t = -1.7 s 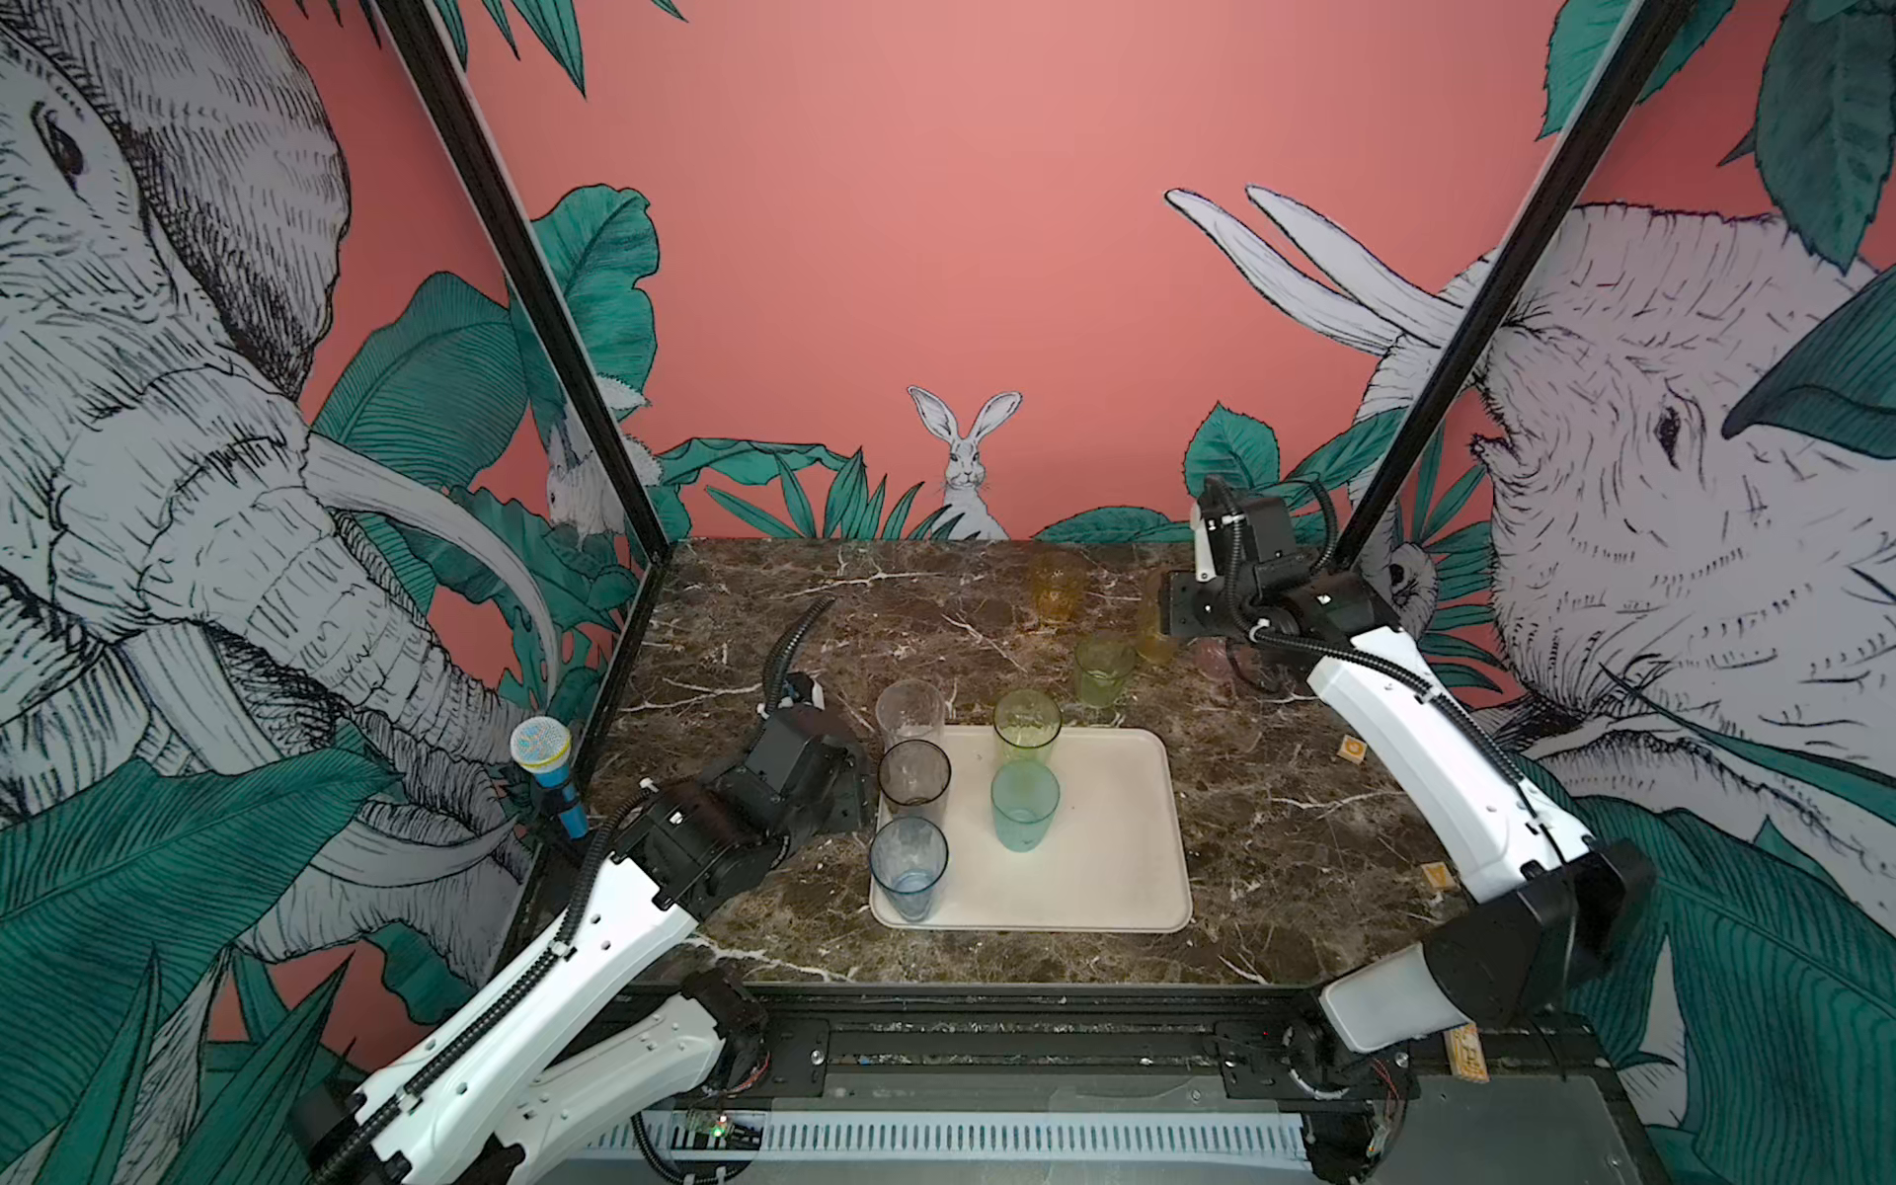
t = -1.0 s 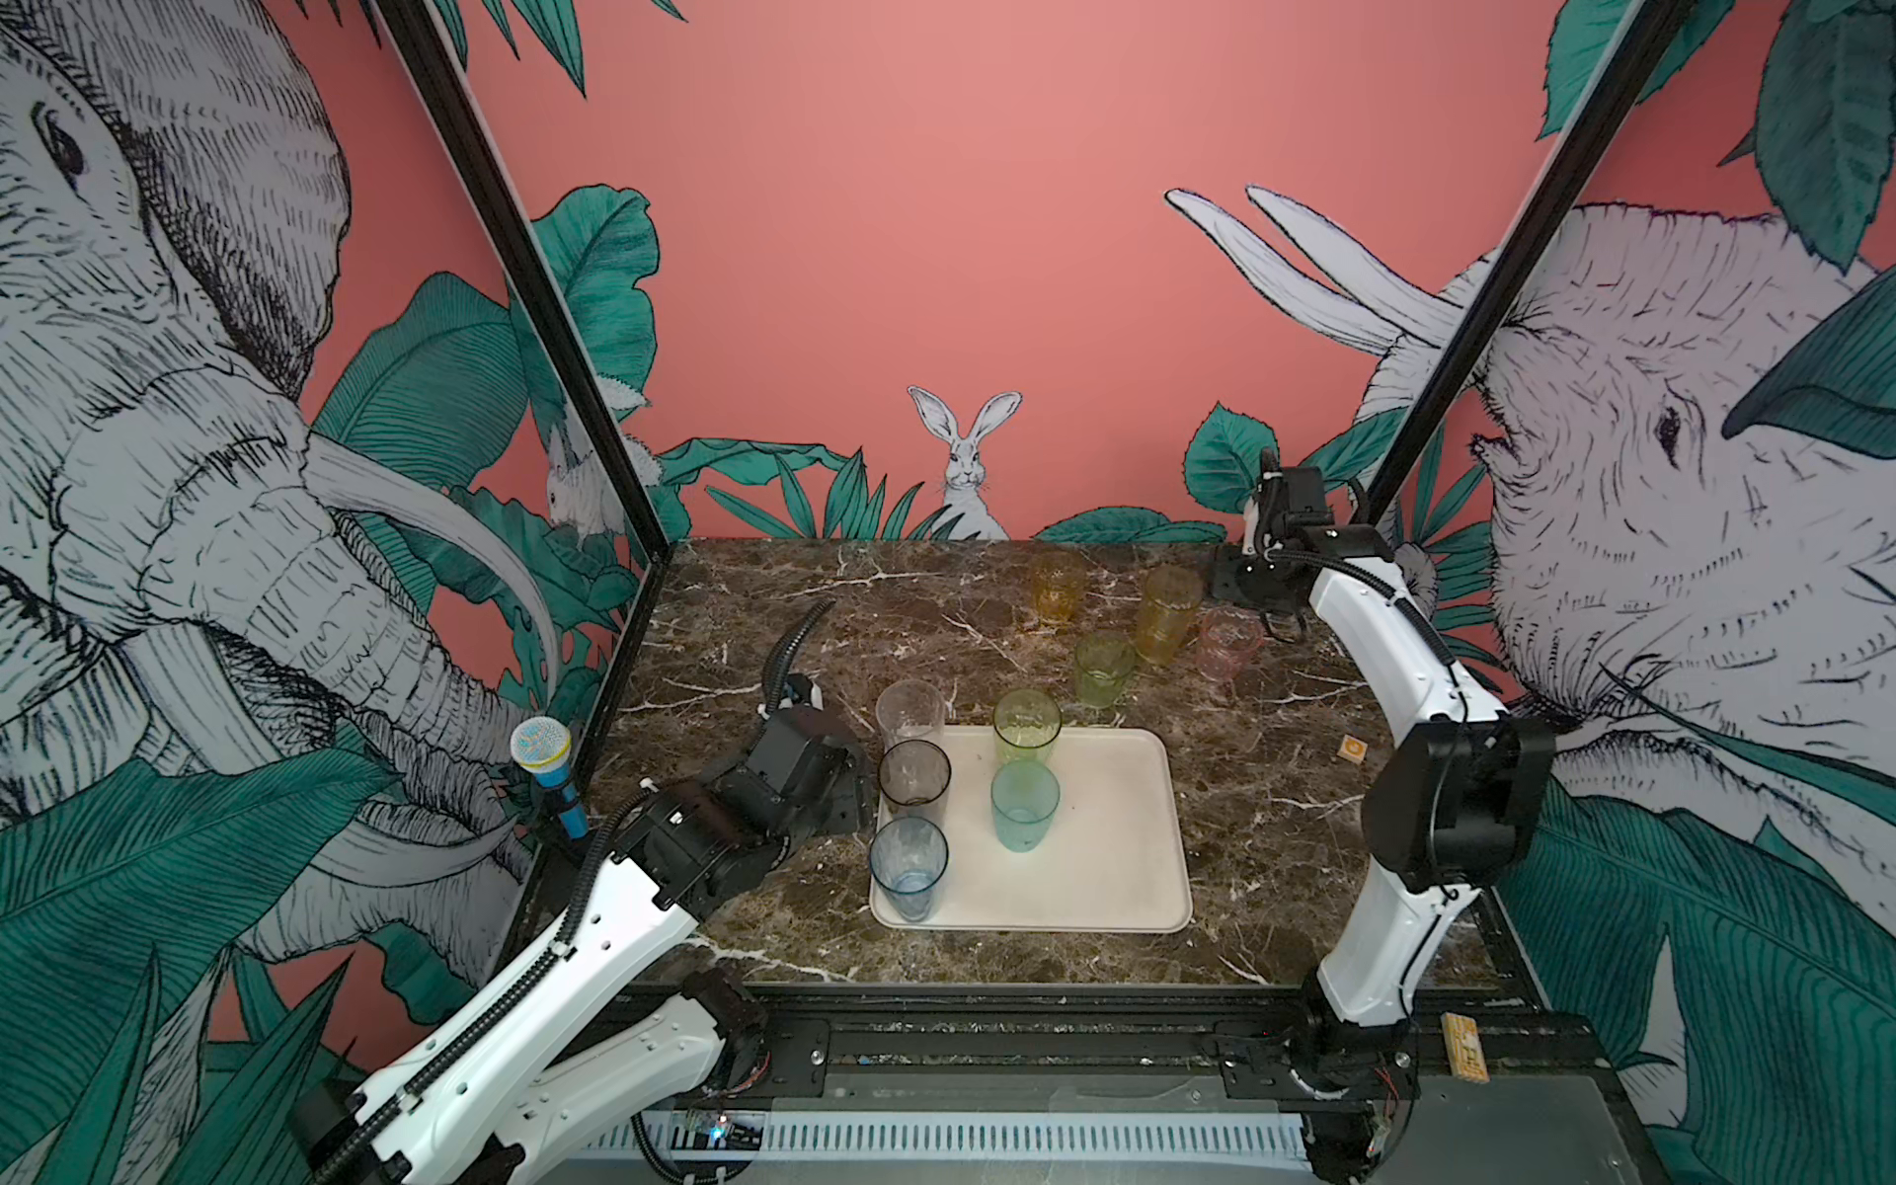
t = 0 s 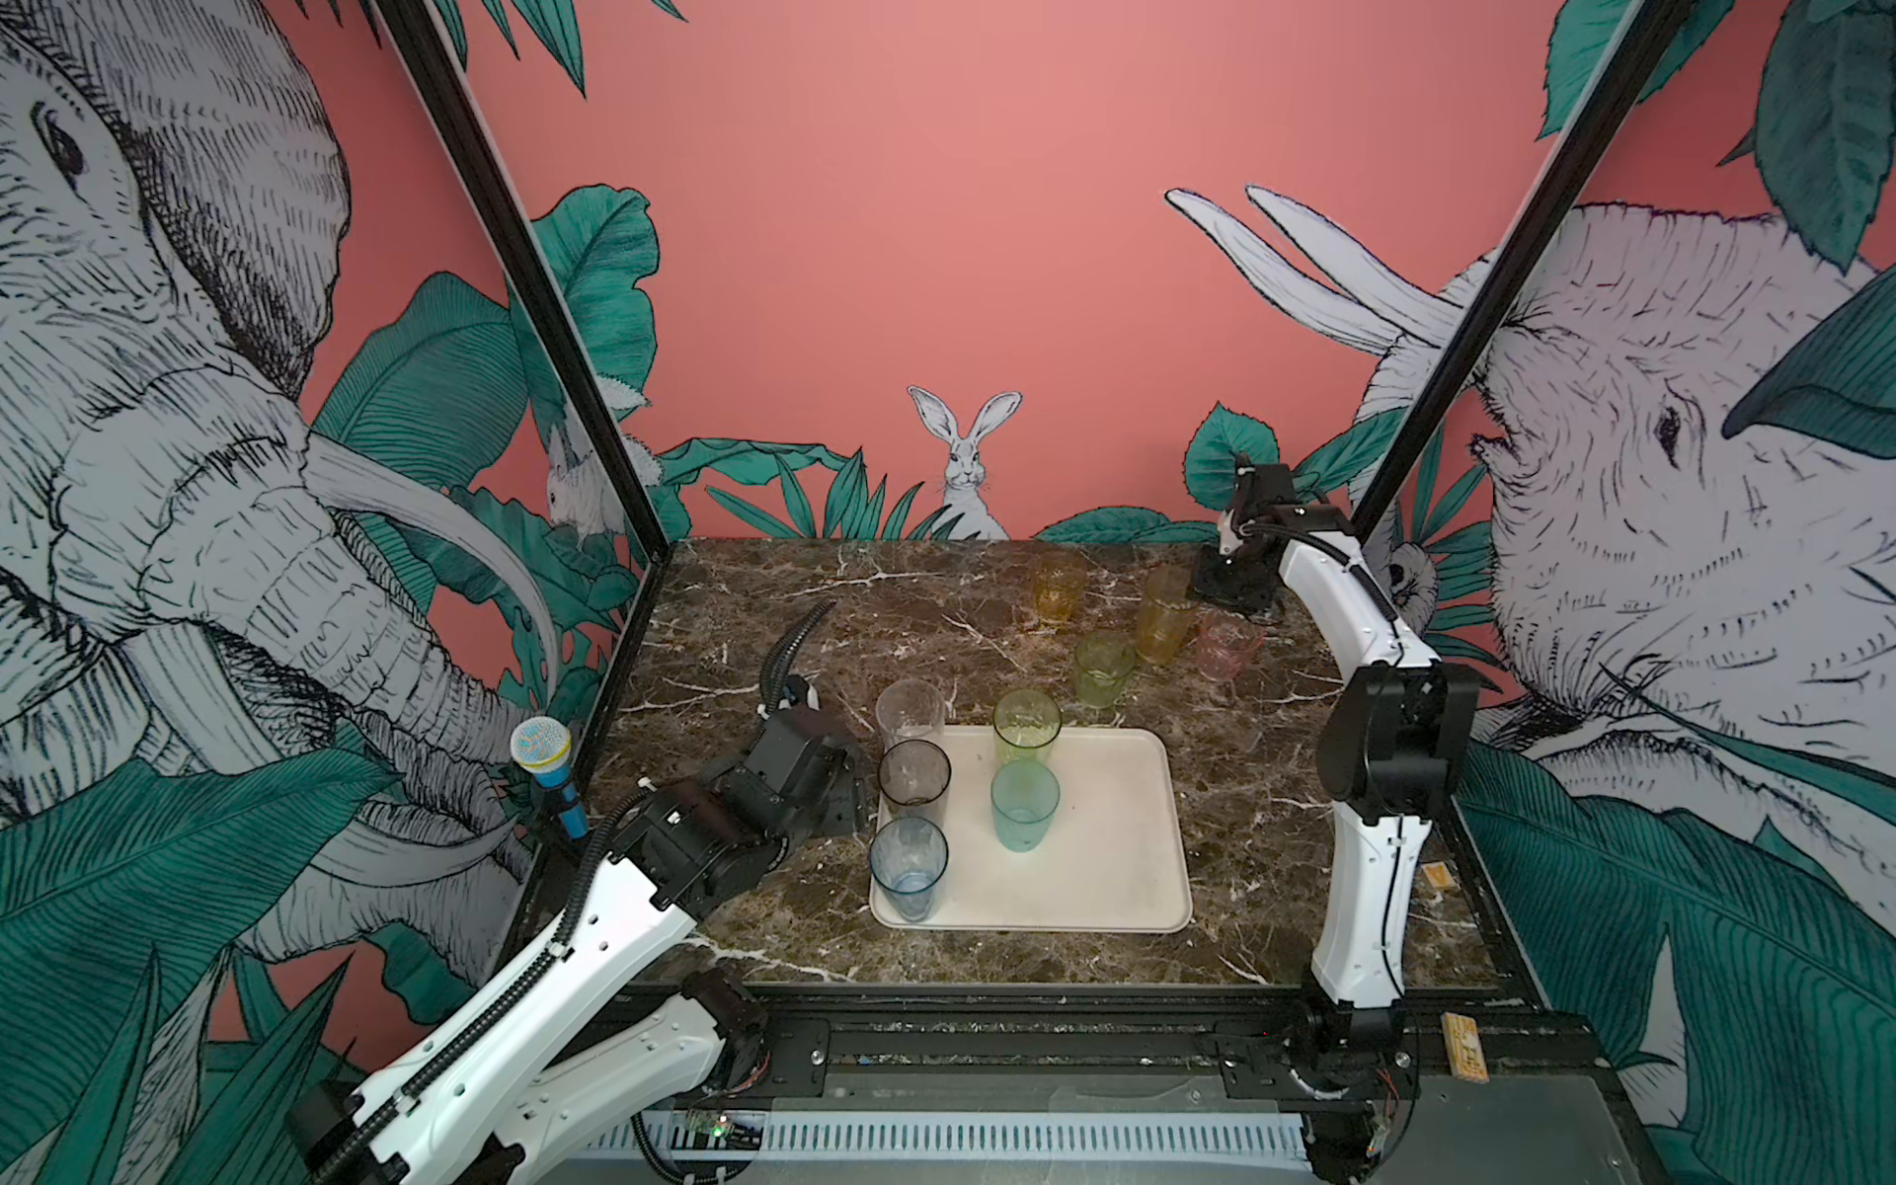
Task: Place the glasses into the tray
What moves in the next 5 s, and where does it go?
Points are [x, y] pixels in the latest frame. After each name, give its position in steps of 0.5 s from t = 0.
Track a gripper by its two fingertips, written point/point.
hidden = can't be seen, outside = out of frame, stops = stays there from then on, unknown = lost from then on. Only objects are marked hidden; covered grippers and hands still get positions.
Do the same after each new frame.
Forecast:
tall yellow glass: [1164, 613] [1164, 613] [1164, 613] [1164, 613] [1168, 611] [1179, 622] [1179, 658] [1168, 722] [1142, 799] [1094, 850] [1051, 867]
left gripper: [856, 829]/[844, 782] [854, 831]/[842, 784] [852, 832]/[840, 787] [847, 835]/[835, 791] [846, 838]/[834, 793] [841, 843]/[829, 799] [833, 848]/[821, 804] stops
right gripper: [1188, 590]/[1206, 604] [1187, 591]/[1203, 604] [1186, 592]/[1201, 604] [1185, 595]/[1197, 604] [1192, 594]/[1201, 603] [1204, 602]/[1213, 611] [1207, 642]/[1216, 651] [1198, 709]/[1207, 718] [1169, 789]/[1179, 796] [1117, 843]/[1129, 848] [1072, 862]/[1084, 868]

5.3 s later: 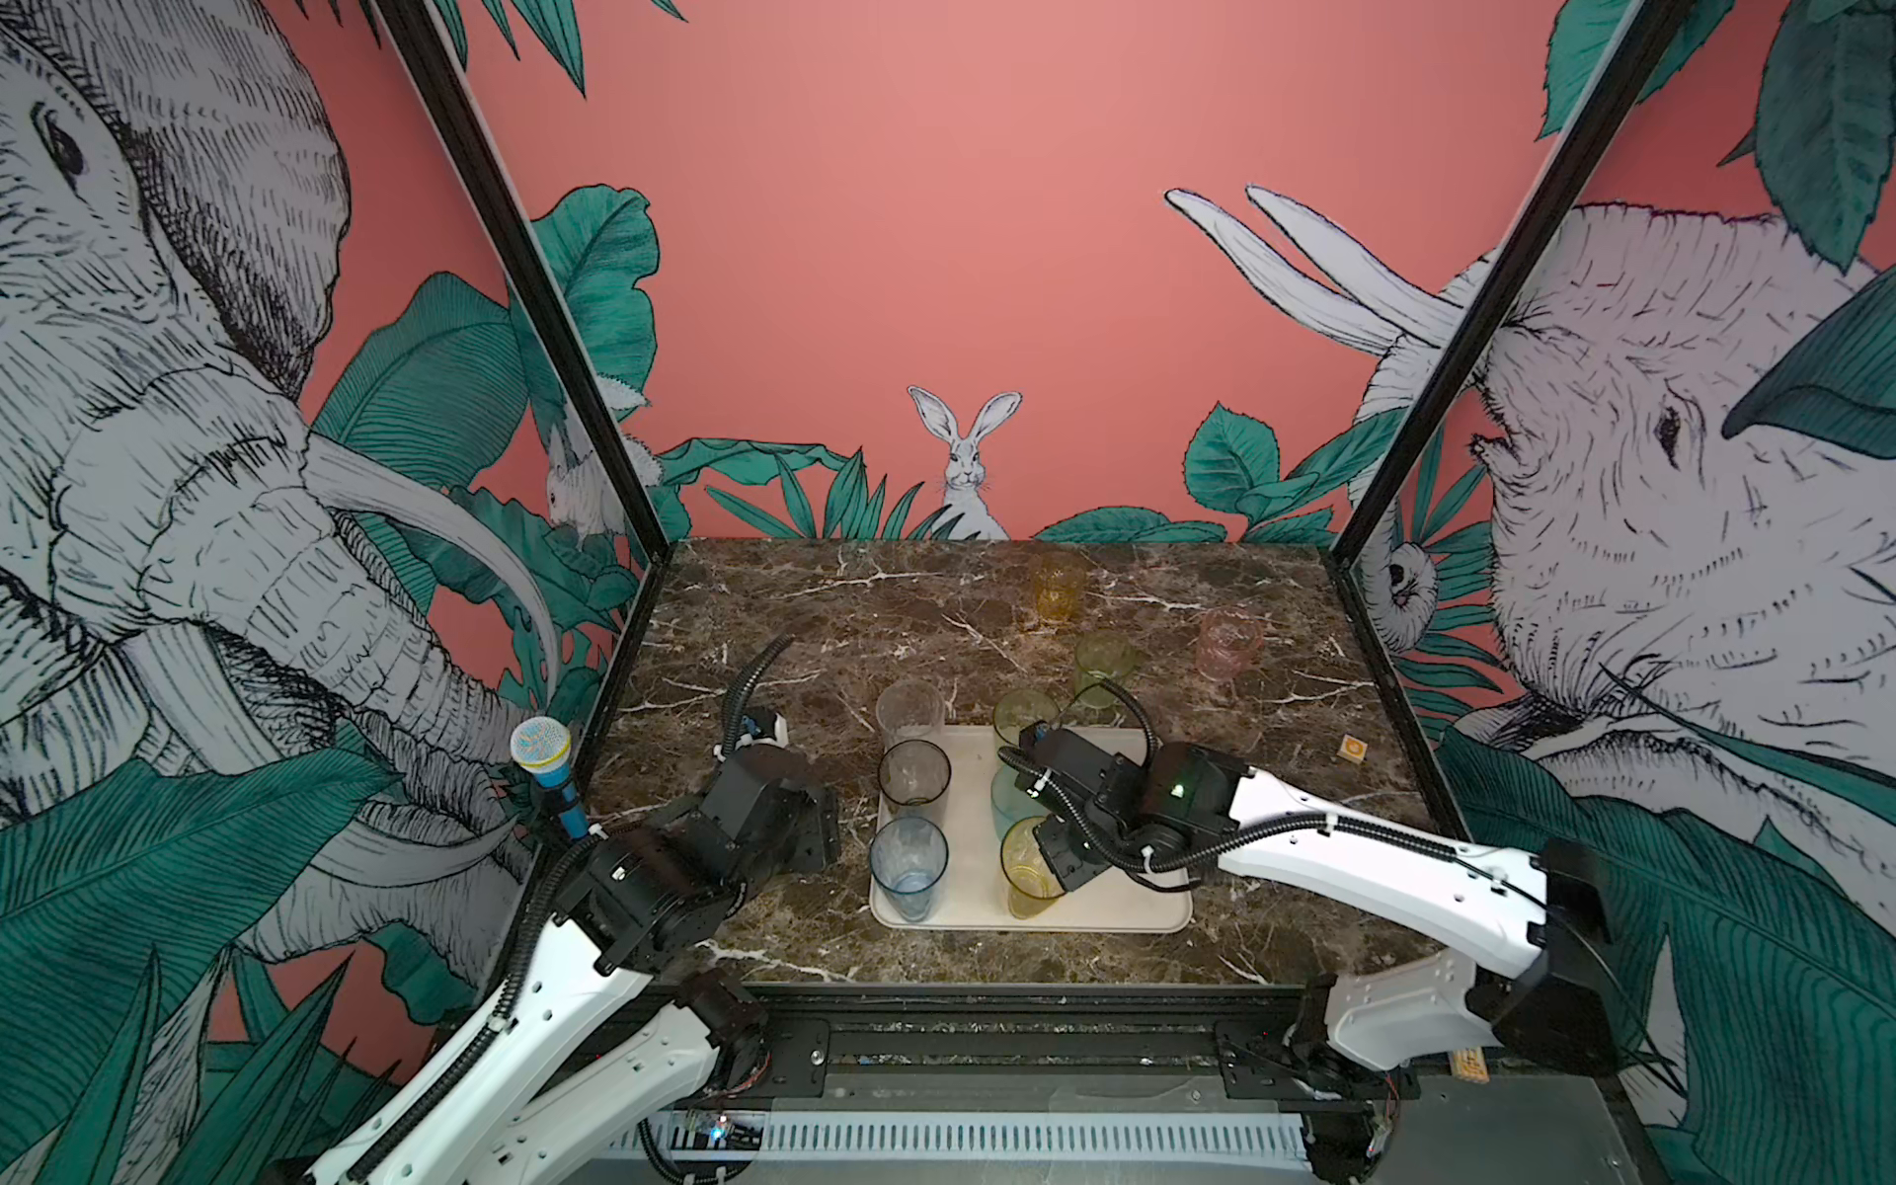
left gripper: [833, 865]/[821, 821] [833, 868]/[821, 824] [833, 871]/[821, 827] [833, 871]/[821, 827] [833, 871]/[821, 827] [837, 869]/[825, 824] [841, 866]/[829, 821] [844, 863]/[832, 818] [815, 860]/[803, 820] [795, 864]/[783, 822] [791, 868]/[779, 824]
right gripper: [1058, 862]/[1070, 868] [1049, 862]/[1061, 868] [1049, 868]/[1061, 874] [1043, 865]/[1063, 874] [1037, 841]/[1063, 850] [1071, 782]/[1098, 791] [1100, 711]/[1124, 720] [1103, 630]/[1124, 639] [1092, 590]/[1113, 598] [1080, 579]/[1101, 588] [1074, 582]/[1093, 591]

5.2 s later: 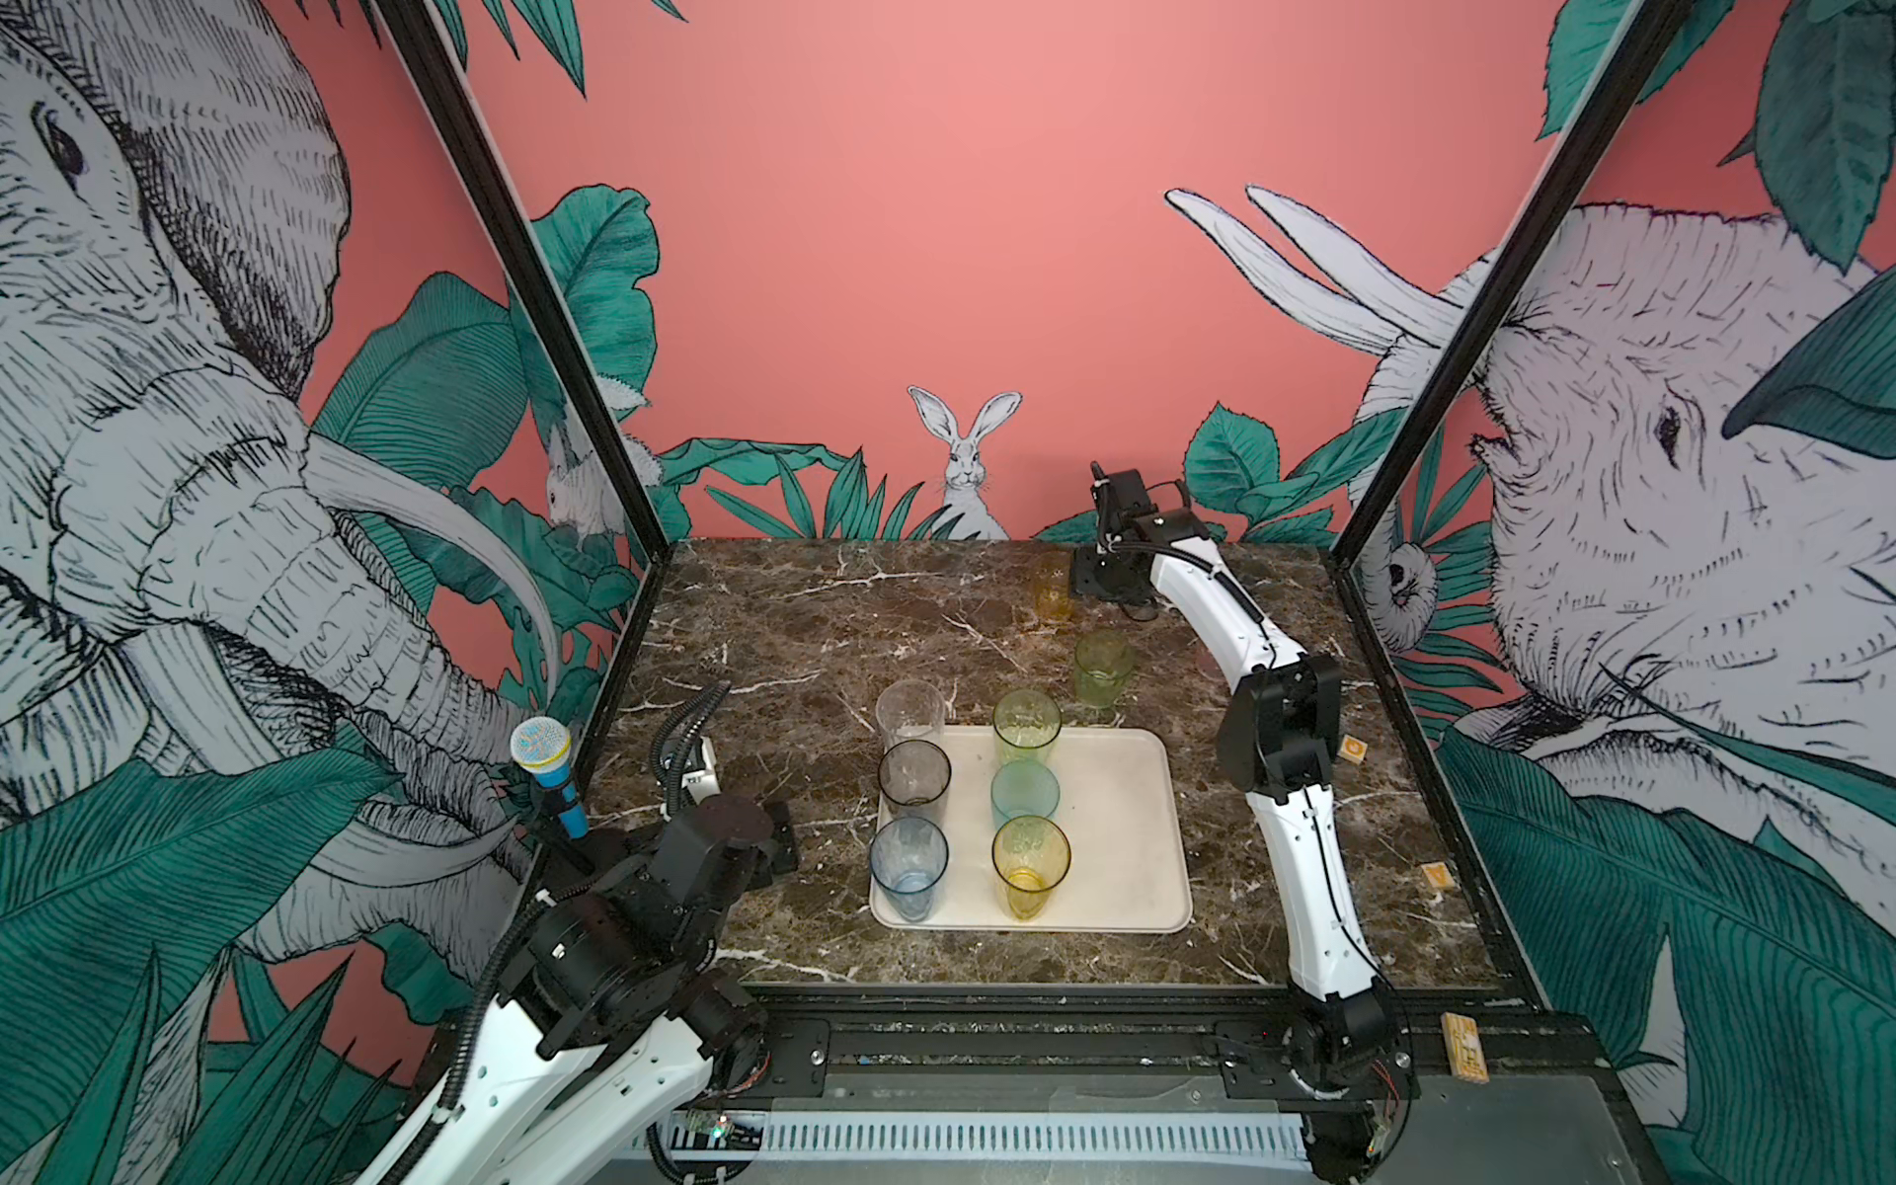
short amber glass: [1058, 590] [1058, 590] [1058, 590] [1052, 590] [1052, 590] [1046, 595] [1063, 578] [1099, 550] [1131, 587] [1159, 640] [1167, 699]
right gripper: [1072, 584]/[1090, 592] [1066, 578]/[1084, 590] [1066, 578]/[1081, 587] [1070, 581]/[1078, 587] [1070, 581]/[1078, 587] [1066, 587]/[1075, 592] [1087, 566]/[1096, 572] [1127, 540]/[1136, 546] [1164, 576]/[1173, 582] [1192, 632]/[1201, 638] [1197, 693]/[1206, 699]

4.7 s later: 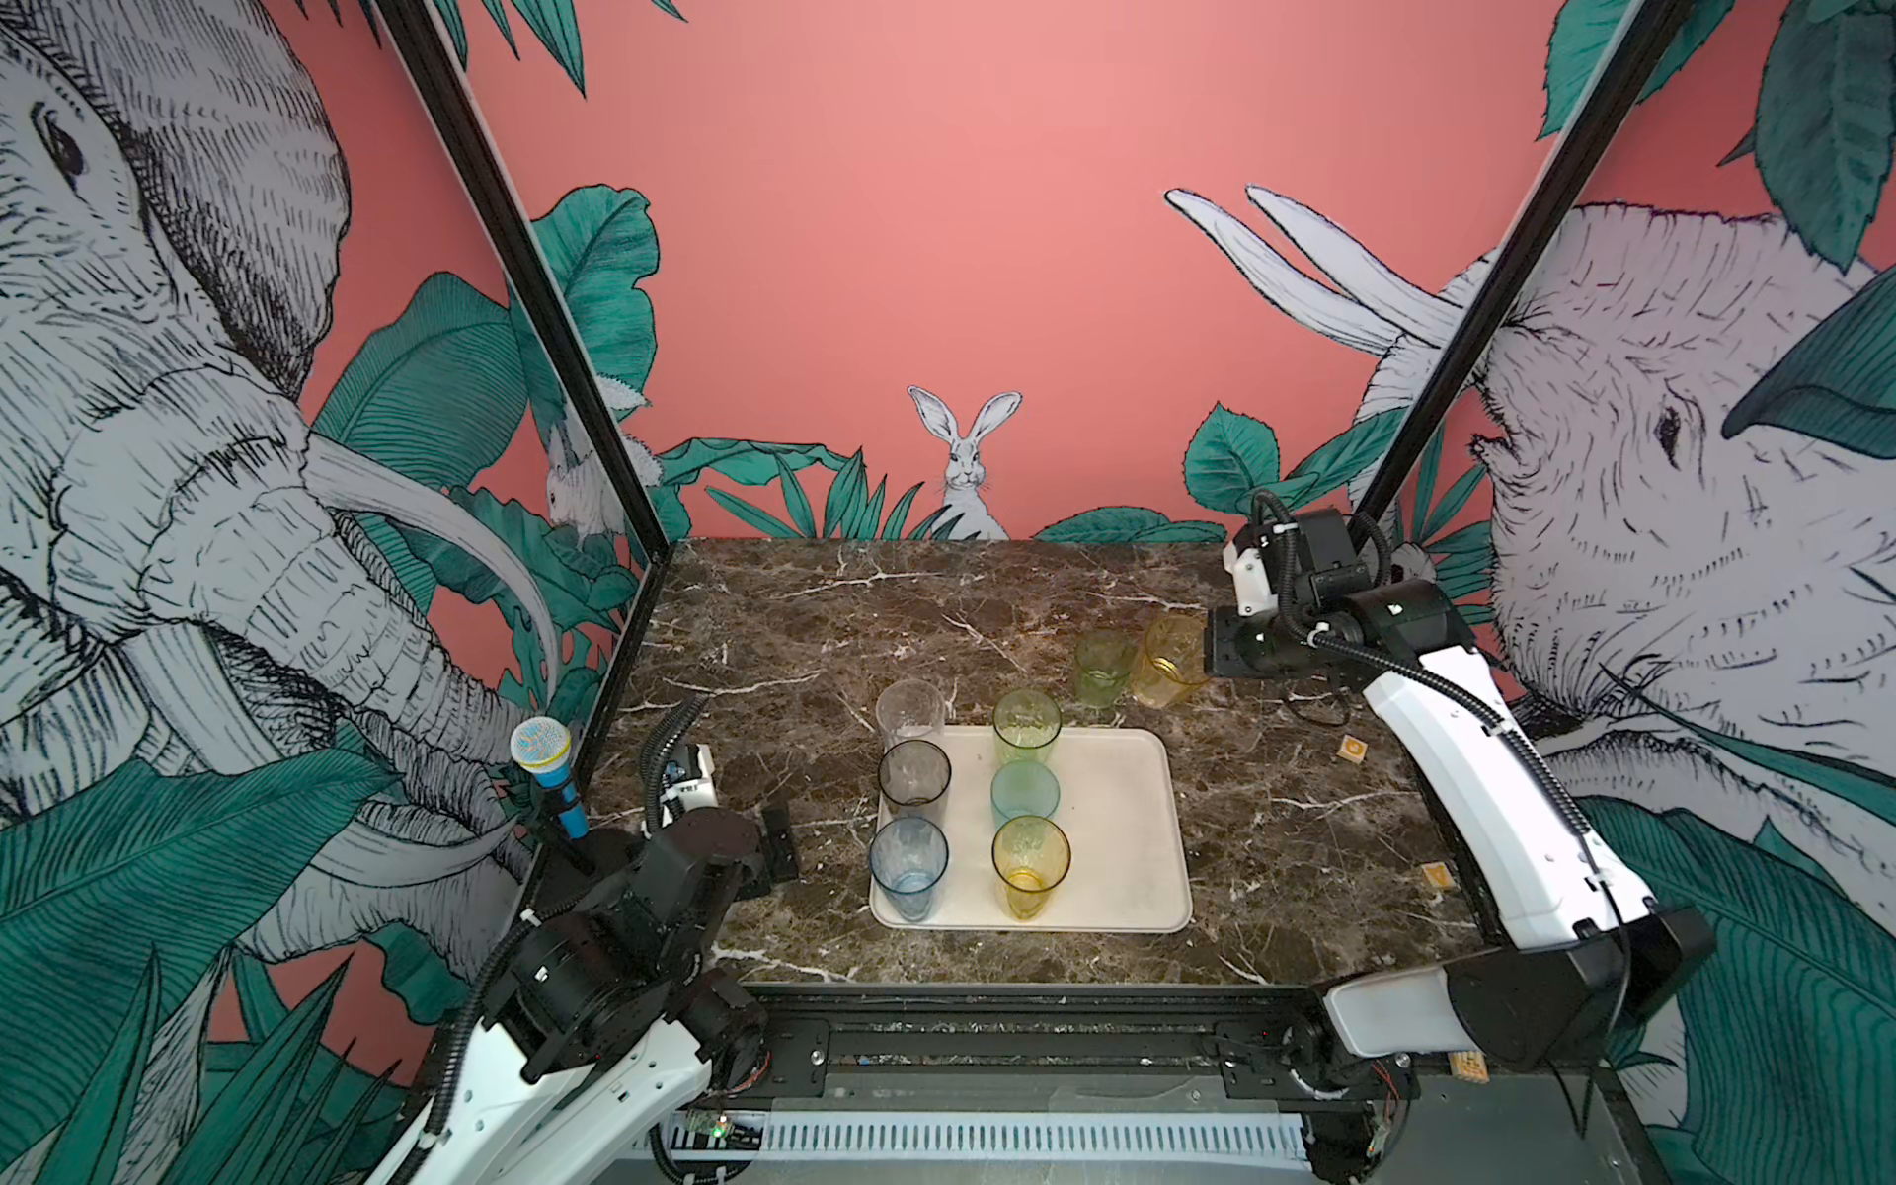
short amber glass: [1170, 661] [1160, 715] [1145, 740] [1135, 745] stops
right gripper: [1203, 655]/[1212, 661] [1187, 709]/[1196, 715] [1167, 733]/[1176, 739] [1154, 737]/[1163, 743] [1145, 741]/[1155, 747] [1140, 741]/[1153, 747] [1138, 736]/[1156, 742] [1141, 706]/[1158, 715] [1140, 657]/[1157, 666] [1129, 634]/[1147, 643] [1115, 636]/[1132, 645]

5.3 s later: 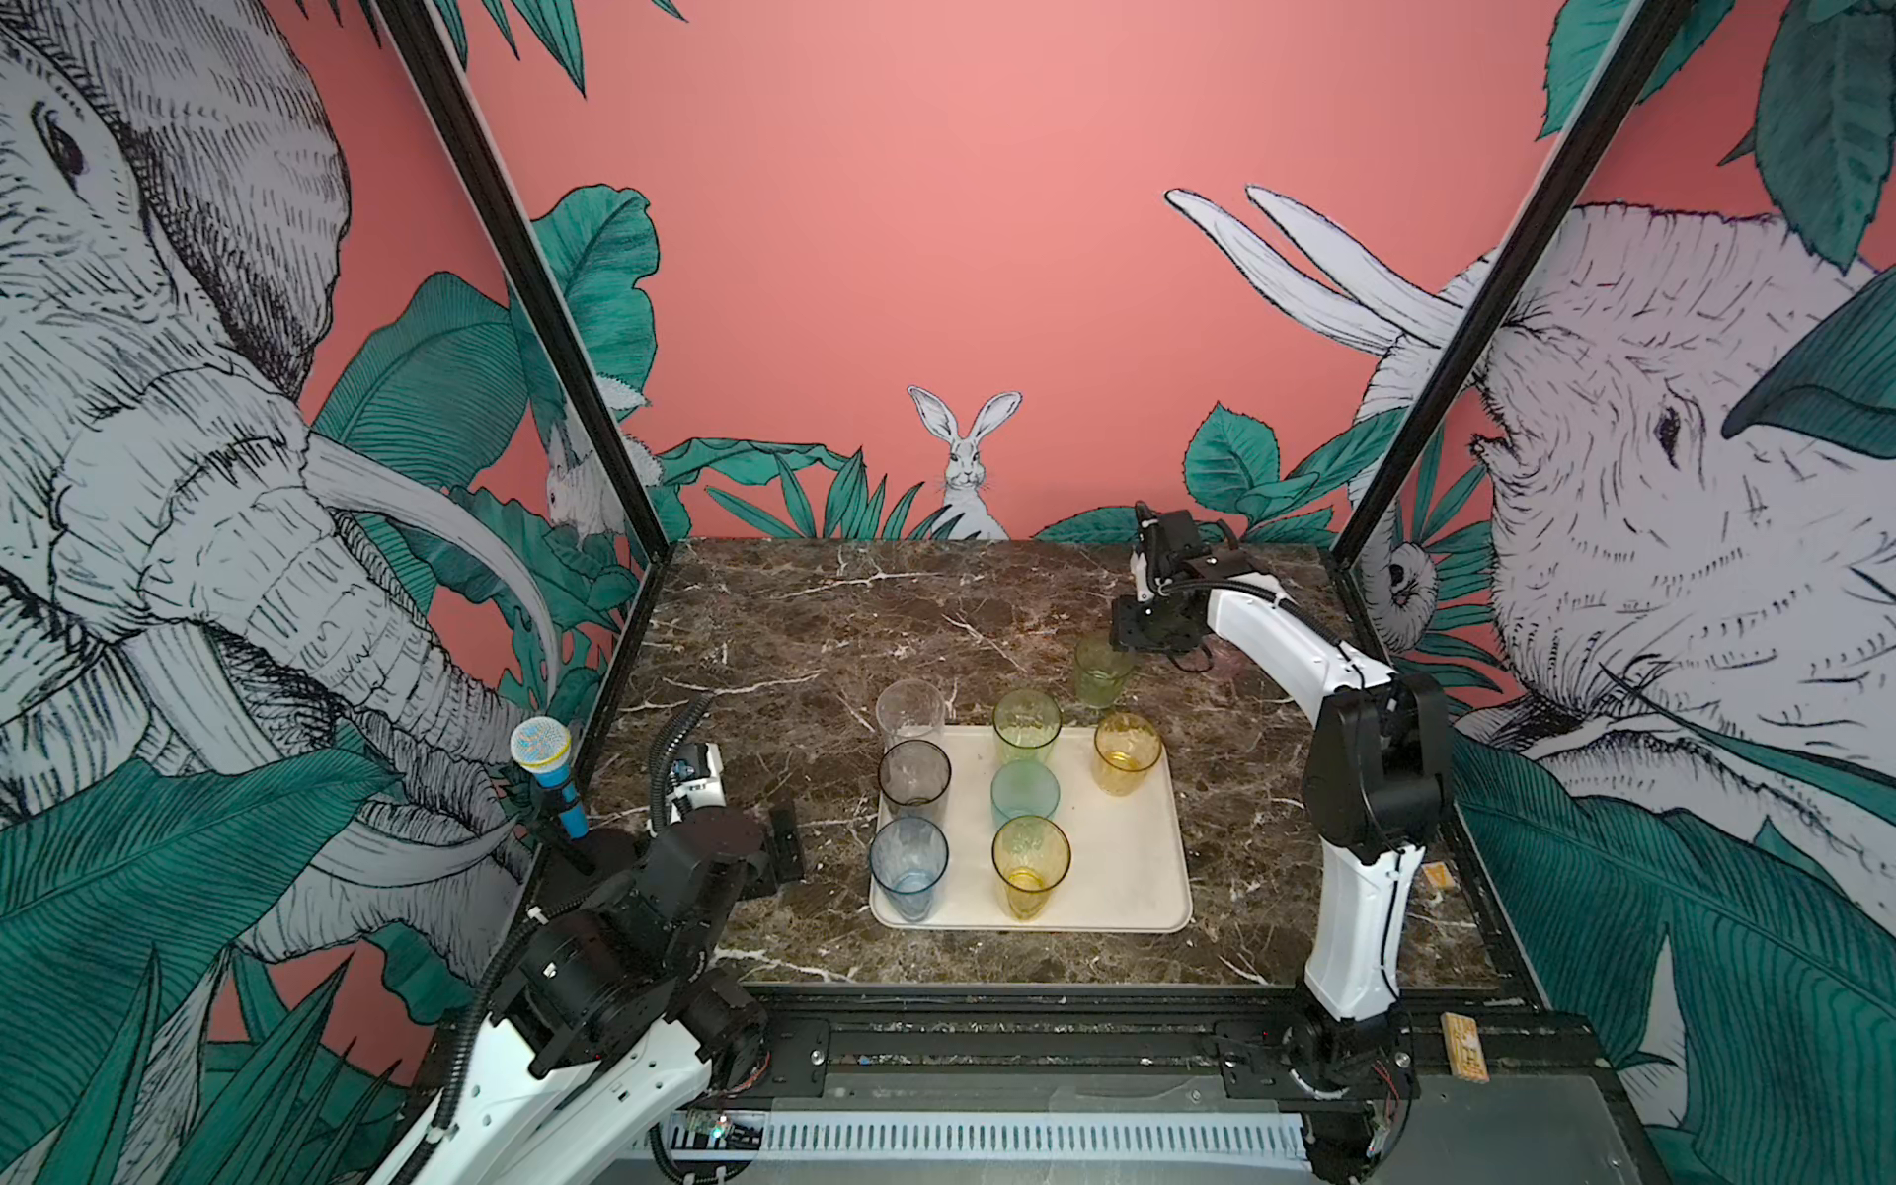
short green glass: [1102, 667] [1102, 667] [1099, 670] [1096, 667] [1099, 661] [1126, 625] [1167, 646] [1167, 713] [1167, 781] [1155, 816] [1141, 821]
right gripper: [1111, 640]/[1129, 649] [1111, 646]/[1129, 655] [1114, 649]/[1123, 655] [1114, 649]/[1123, 655] [1120, 643]/[1129, 649] [1149, 613]/[1158, 619] [1200, 637]/[1209, 643] [1198, 706]/[1207, 712] [1197, 775]/[1206, 781] [1182, 808]/[1191, 814] [1167, 815]/[1176, 821]

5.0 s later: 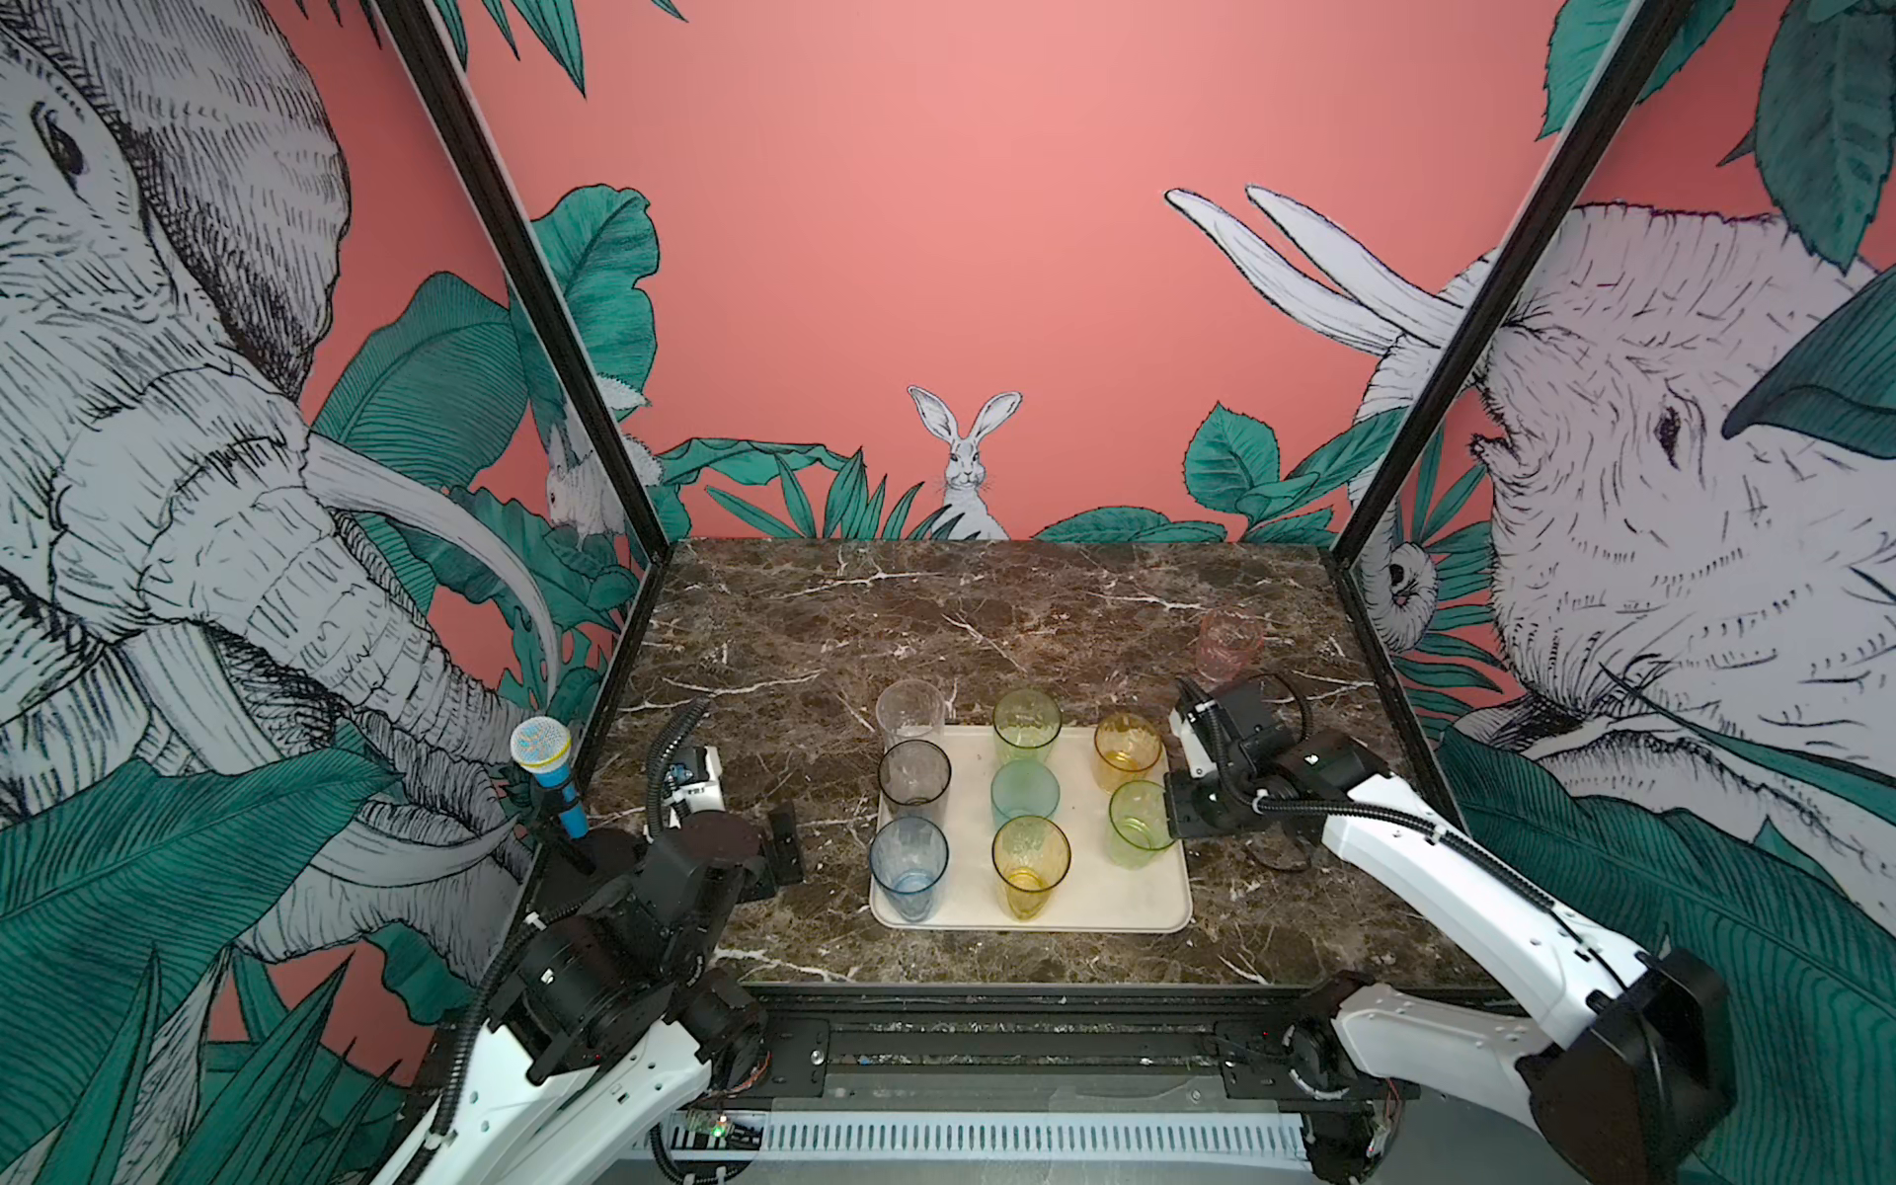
right gripper: [1167, 815]/[1176, 821] [1158, 818]/[1167, 824] [1155, 812]/[1164, 818] [1150, 809]/[1162, 815] [1147, 806]/[1165, 812] [1152, 784]/[1170, 793] [1168, 739]/[1186, 751] [1199, 663]/[1216, 678] [1232, 619]/[1250, 634] stops

